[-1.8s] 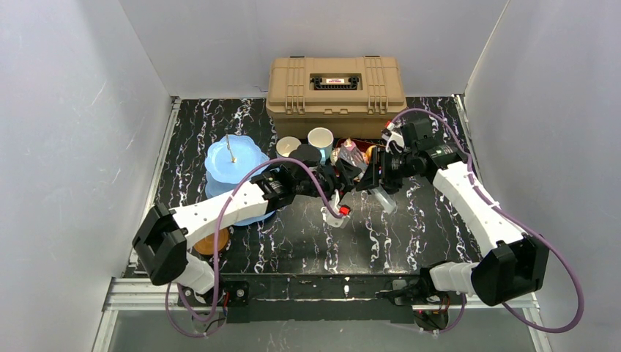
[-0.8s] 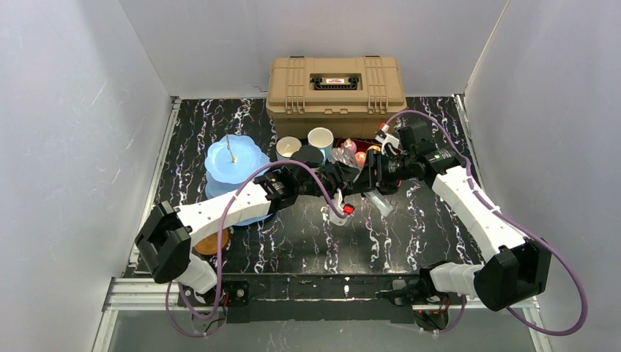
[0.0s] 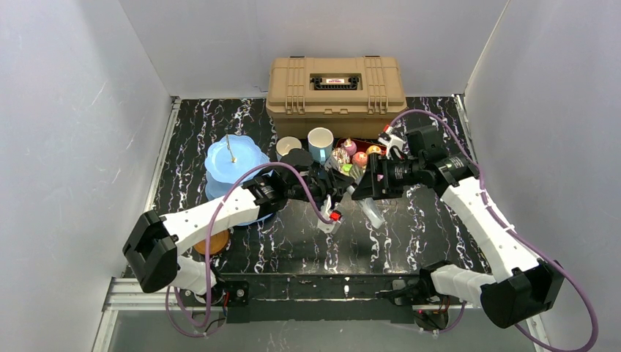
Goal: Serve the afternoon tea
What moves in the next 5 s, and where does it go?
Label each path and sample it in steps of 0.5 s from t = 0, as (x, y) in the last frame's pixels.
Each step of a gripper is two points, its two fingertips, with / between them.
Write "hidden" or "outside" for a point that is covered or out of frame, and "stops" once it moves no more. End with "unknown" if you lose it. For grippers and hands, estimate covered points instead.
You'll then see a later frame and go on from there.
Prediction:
metal serving tongs: (357, 194) (362, 194) (367, 193) (370, 192) (368, 195) (365, 190) (366, 182) (366, 180) (365, 179) (369, 174) (350, 184)
green frosted donut: (348, 171) (348, 171) (348, 171) (348, 171) (350, 172) (350, 171) (352, 170) (353, 169) (352, 167) (357, 159) (332, 169)
robot's left gripper: (354, 181)/(351, 186) (356, 182)/(353, 187) (360, 169)/(348, 189) (336, 149)/(330, 181) (313, 142)/(318, 176) (311, 145)/(317, 179) (312, 145)/(317, 179) (311, 145)/(317, 179) (311, 145)/(317, 179) (309, 146)/(315, 179) (306, 147)/(313, 180)
robot's right gripper: (351, 196)/(367, 197) (353, 201)/(363, 201) (362, 200)/(373, 200) (366, 197)/(379, 197) (361, 197)/(375, 197) (360, 194)/(374, 194) (363, 183)/(377, 183) (362, 184)/(377, 183) (362, 183)/(375, 182) (366, 176)/(380, 176) (361, 184)/(374, 182)

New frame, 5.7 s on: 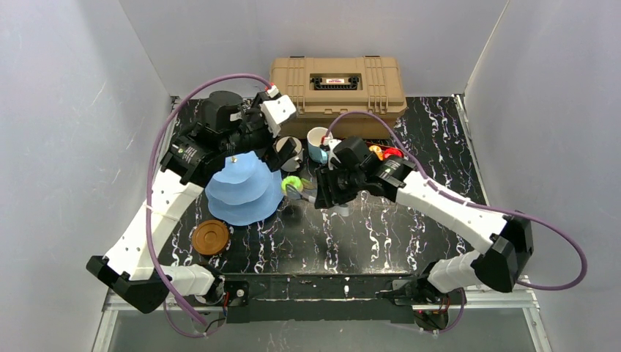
metal serving tongs: (318, 200) (296, 206) (290, 209) (291, 211) (294, 215) (302, 226) (300, 227) (301, 225) (306, 219) (315, 208) (342, 190)
green frosted donut: (292, 186) (275, 192) (272, 192) (272, 193) (273, 193) (280, 192) (274, 193) stops
robot's right gripper: (315, 206)/(327, 201) (292, 212)/(303, 206) (290, 214)/(301, 208) (288, 214)/(299, 208) (292, 219)/(303, 212) (306, 235)/(316, 228) (300, 236)/(313, 225) (300, 235)/(314, 223) (305, 237)/(316, 228) (320, 219)/(330, 212) (357, 195)/(369, 192)

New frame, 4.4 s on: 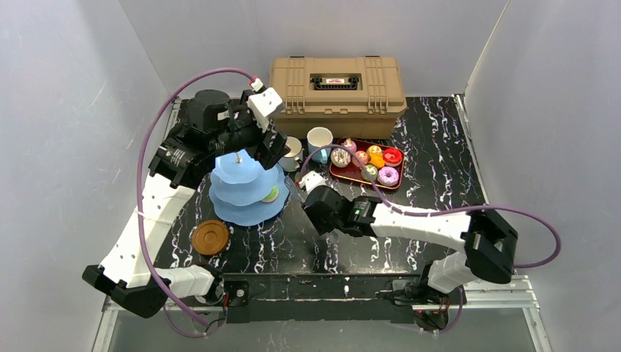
metal serving tongs: (311, 211) (338, 193) (361, 177) (358, 181) (357, 184) (357, 185) (356, 186) (355, 191) (354, 200) stops
robot's left gripper: (270, 120)/(289, 148) (269, 116)/(289, 143) (263, 118)/(286, 144) (251, 114)/(276, 134) (211, 111)/(241, 123) (206, 118)/(235, 127) (202, 120)/(231, 126) stops
robot's right gripper: (315, 222)/(325, 214) (356, 198)/(367, 194) (358, 189)/(369, 187) (354, 196)/(365, 193) (355, 196)/(366, 194) (355, 198)/(366, 196) (355, 199)/(369, 196) (355, 199)/(372, 196) (351, 196)/(370, 193) (350, 203)/(374, 198) (347, 201)/(370, 195)

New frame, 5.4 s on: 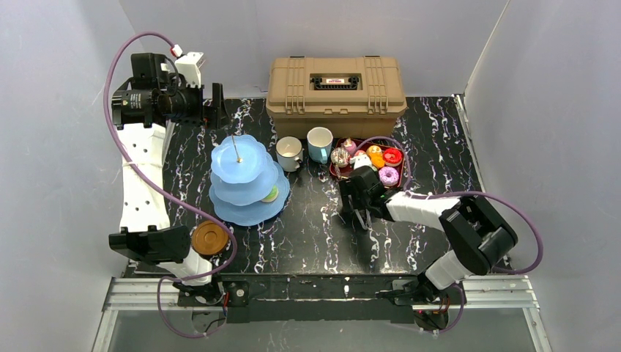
metal serving tongs: (354, 199) (353, 198) (354, 193) (354, 191) (353, 191) (353, 191) (353, 191) (354, 182) (353, 181) (355, 176) (362, 185)
robot's right gripper: (346, 201)/(367, 196) (345, 197)/(363, 191) (345, 196)/(366, 188) (345, 197)/(361, 191) (346, 190)/(361, 186) (349, 197)/(365, 193) (346, 192)/(362, 190) (349, 185)/(364, 185) (349, 184)/(361, 185) (350, 182)/(361, 183) (358, 192)/(371, 192)

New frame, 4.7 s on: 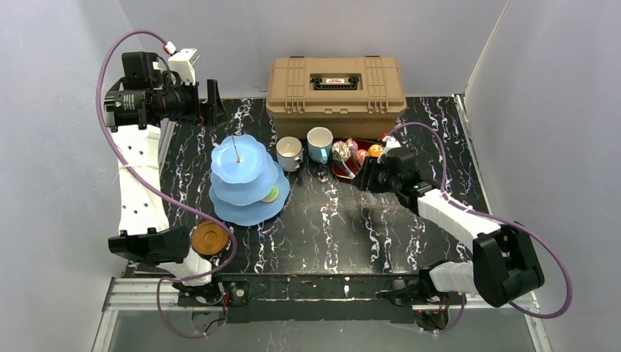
metal serving tongs: (356, 172) (360, 193) (334, 210) (294, 230) (285, 226) (277, 224) (277, 224) (280, 222) (308, 212) (369, 188) (386, 183)
white chocolate-striped donut: (341, 152) (342, 170) (309, 190) (272, 214) (256, 209) (250, 206) stops
robot's right gripper: (352, 181)/(364, 181) (362, 195)/(374, 194) (331, 219)/(342, 213) (302, 238)/(312, 230) (284, 231)/(294, 223) (275, 230)/(286, 222) (276, 230)/(287, 222) (277, 230)/(288, 222) (305, 212)/(317, 207) (361, 189)/(375, 190) (381, 186)/(395, 188)

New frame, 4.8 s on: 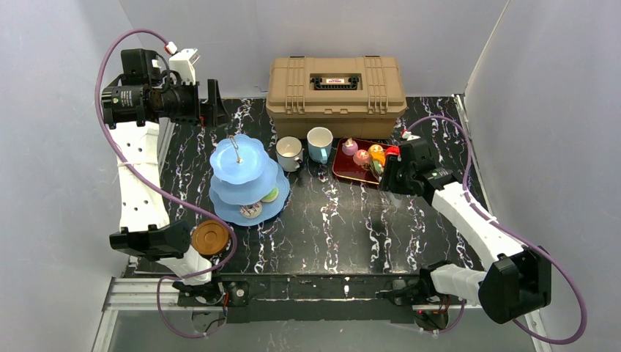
metal serving tongs: (386, 183) (384, 185) (380, 191) (381, 186) (382, 186) (380, 190) (380, 191) (381, 184) (381, 192) (378, 200) (374, 206)
robot's right gripper: (380, 186)/(394, 188) (378, 187)/(392, 189) (371, 192)/(384, 194) (372, 186)/(386, 187) (375, 189)/(389, 190) (376, 191)/(390, 192) (376, 192)/(389, 192) (376, 186)/(389, 186) (376, 195)/(388, 195) (370, 203)/(381, 203) (364, 208)/(386, 208)

